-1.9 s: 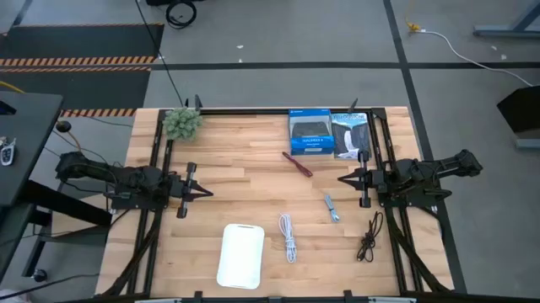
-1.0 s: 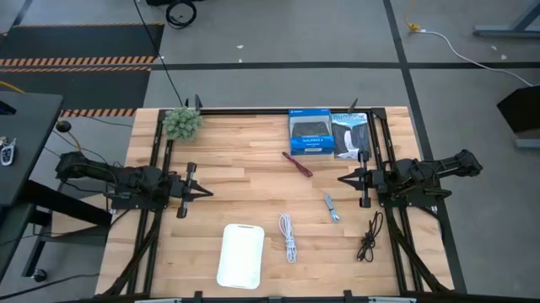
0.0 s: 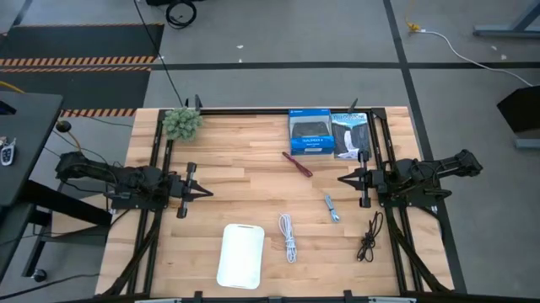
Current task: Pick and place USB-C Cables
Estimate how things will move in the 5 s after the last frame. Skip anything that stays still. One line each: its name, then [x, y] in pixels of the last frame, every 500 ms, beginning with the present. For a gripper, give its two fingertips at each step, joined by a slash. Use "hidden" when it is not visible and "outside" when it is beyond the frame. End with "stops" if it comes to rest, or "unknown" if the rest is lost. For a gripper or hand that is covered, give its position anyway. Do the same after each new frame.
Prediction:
robot's right gripper: [337, 179]/[337, 178] [337, 179]/[337, 178] [340, 175]/[340, 174] [346, 163]/[346, 162] [326, 156]/[326, 156] [314, 152]/[314, 151] [293, 172]/[293, 171] [295, 171]/[301, 162] [296, 171]/[301, 163] [302, 174]/[305, 169] [304, 176]/[304, 175]

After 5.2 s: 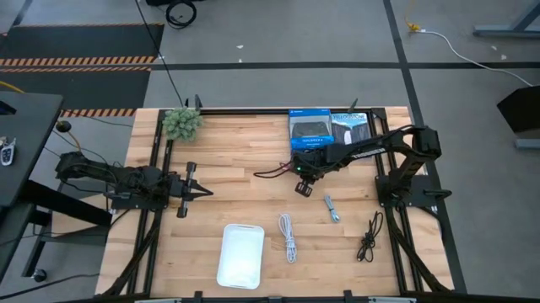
maroon bundled cable: [295, 171] [271, 172] [253, 185] [254, 191] [248, 208] [242, 226] [245, 246] [250, 247] [251, 249] [248, 249] [246, 260]
robot's right gripper: [303, 177]/[303, 177] [277, 182]/[277, 182] [256, 197]/[256, 197] [255, 206]/[255, 206] [241, 227]/[241, 227] [240, 235]/[240, 235] [252, 257]/[252, 257] [252, 257]/[252, 257] [253, 259]/[253, 259] [244, 257]/[249, 257] [242, 264]/[250, 262]

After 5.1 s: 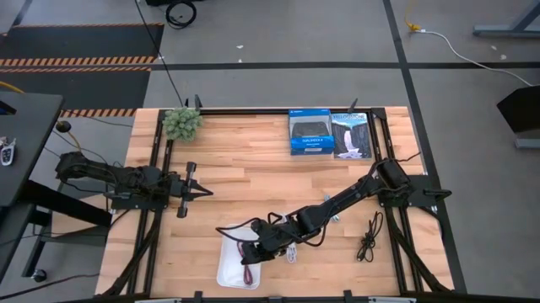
white bundled cable: [288, 238] [288, 238] [288, 238] [288, 238] [287, 239] [286, 240] [271, 246] [245, 256] [219, 267] [228, 262] [239, 257]
robot's right gripper: [242, 264]/[250, 262] [260, 255]/[270, 251] [279, 249]/[290, 244] [282, 240]/[296, 232] [285, 238]/[297, 230] [288, 238]/[290, 237] [257, 226]/[258, 225] [207, 240]/[208, 238] [204, 267]/[205, 266] [225, 255]/[226, 254] [235, 253]/[236, 252]

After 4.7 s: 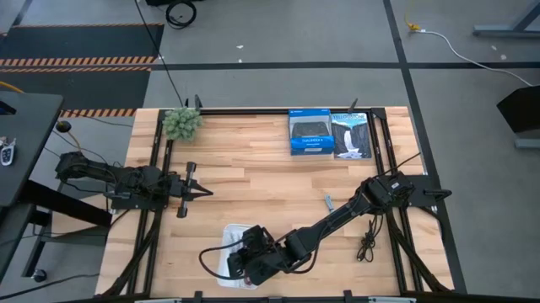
robot's right gripper: [231, 255]/[232, 254] [236, 250]/[237, 249] [240, 254]/[241, 253] [233, 253]/[238, 251] [233, 256]/[240, 253] [255, 252]/[262, 247] [292, 243]/[298, 236] [292, 236]/[298, 229] [285, 199]/[292, 192] [319, 192]/[325, 185] [323, 202]/[330, 197]

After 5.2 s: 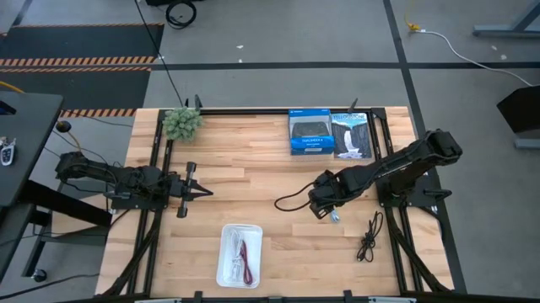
small light blue bundled cable: [332, 208] [332, 208] [332, 208] [332, 208] [327, 205] [305, 195] [292, 180] [272, 172] [241, 192] [218, 218] [215, 236]
robot's right gripper: [325, 205]/[333, 200] [324, 203]/[331, 198] [325, 203]/[331, 199] [327, 200]/[328, 200] [322, 199]/[322, 199] [300, 187]/[301, 187] [286, 167]/[287, 167] [269, 160]/[269, 159] [238, 181]/[238, 180] [213, 207]/[213, 207] [204, 240]/[204, 239]

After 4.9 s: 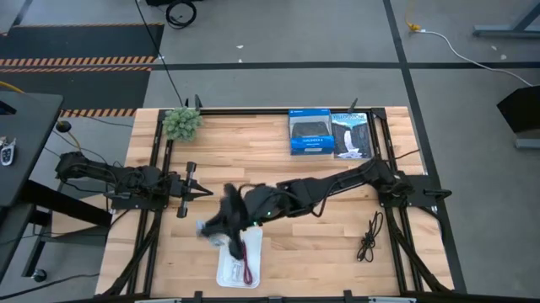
small light blue bundled cable: [211, 233] [230, 249] [244, 248] [252, 248] stops
robot's right gripper: [202, 230]/[202, 229] [216, 257]/[215, 256] [233, 259]/[233, 258] [250, 262]/[250, 262] [254, 261]/[253, 261] [255, 260]/[248, 259] [265, 263]/[258, 259] [321, 260]/[313, 255] [355, 254]/[348, 250] [377, 238]/[368, 231] [374, 238]/[365, 232]

